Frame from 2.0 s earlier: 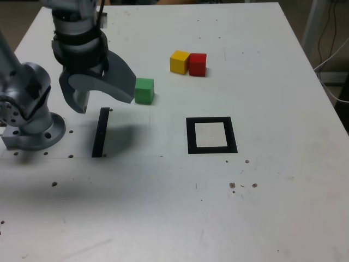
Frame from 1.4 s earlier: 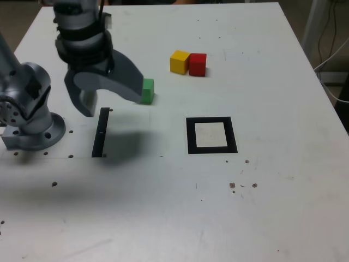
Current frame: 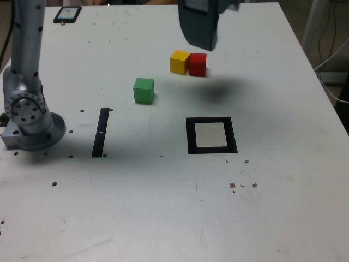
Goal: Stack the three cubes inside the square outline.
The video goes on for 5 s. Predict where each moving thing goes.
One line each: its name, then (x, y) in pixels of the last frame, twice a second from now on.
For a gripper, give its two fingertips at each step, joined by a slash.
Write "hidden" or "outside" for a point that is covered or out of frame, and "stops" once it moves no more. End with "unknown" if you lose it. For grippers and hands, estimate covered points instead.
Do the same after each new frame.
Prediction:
red cube: (197, 64) (197, 64) (197, 64) hidden hidden hidden hidden hidden hidden hidden (209, 127)
gripper: (227, 23)/(203, 44) (201, 33)/(184, 52) (207, 55)/(194, 71) (203, 58)/(192, 73) (206, 63)/(195, 76) (207, 62)/(197, 76) (203, 66)/(196, 76) (205, 70)/(199, 79) (201, 63)/(196, 72) (226, 86)/(212, 93) (222, 146)/(202, 147)

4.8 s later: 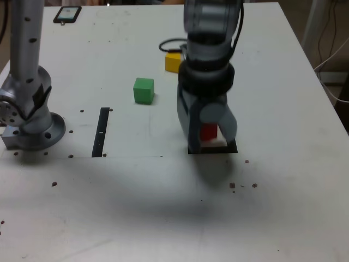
yellow cube: (175, 61) (175, 61) (175, 61) (175, 61) (175, 61) (175, 61) (175, 61) (175, 61) (174, 61) (171, 62) (172, 53)
gripper: (218, 137)/(199, 140) (225, 142)/(205, 143) (222, 137)/(202, 137) (242, 144)/(196, 139) (240, 130)/(191, 125) (210, 59)/(166, 56) (187, 59)/(149, 47) (190, 66)/(158, 56) (188, 71)/(163, 64) (180, 68)/(164, 64) (174, 66)/(163, 63)

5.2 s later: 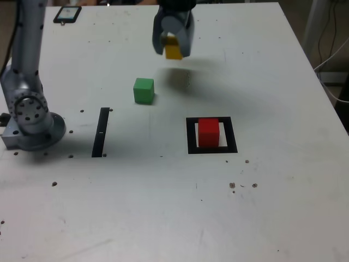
yellow cube: (173, 48) (187, 54) (198, 101) (210, 115) (212, 116) (211, 115) (210, 114) (210, 114) (208, 117) stops
gripper: (180, 53)/(169, 50) (195, 60)/(181, 59) (204, 106)/(189, 106) (215, 120)/(200, 120) (216, 122)/(201, 121) (213, 121)/(196, 120) (213, 122)/(195, 120) (217, 122)/(199, 120) (242, 124)/(194, 119) (237, 110)/(187, 105) (179, 77)/(133, 66)

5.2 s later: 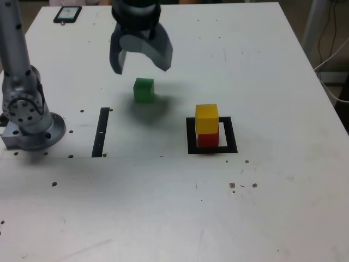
green cube: (144, 91) (144, 91) (144, 91) (140, 92) (155, 89) (174, 86) (193, 83) (200, 90) (202, 97) (203, 100) (203, 102)
gripper: (166, 77)/(123, 66) (162, 91)/(126, 81) (154, 94)/(132, 89) (151, 101)/(133, 96) (149, 96)/(138, 92) (177, 75)/(164, 72) (201, 89)/(187, 86) (205, 98)/(191, 95) (209, 106)/(192, 102) (223, 112)/(192, 104) (239, 118)/(189, 104)

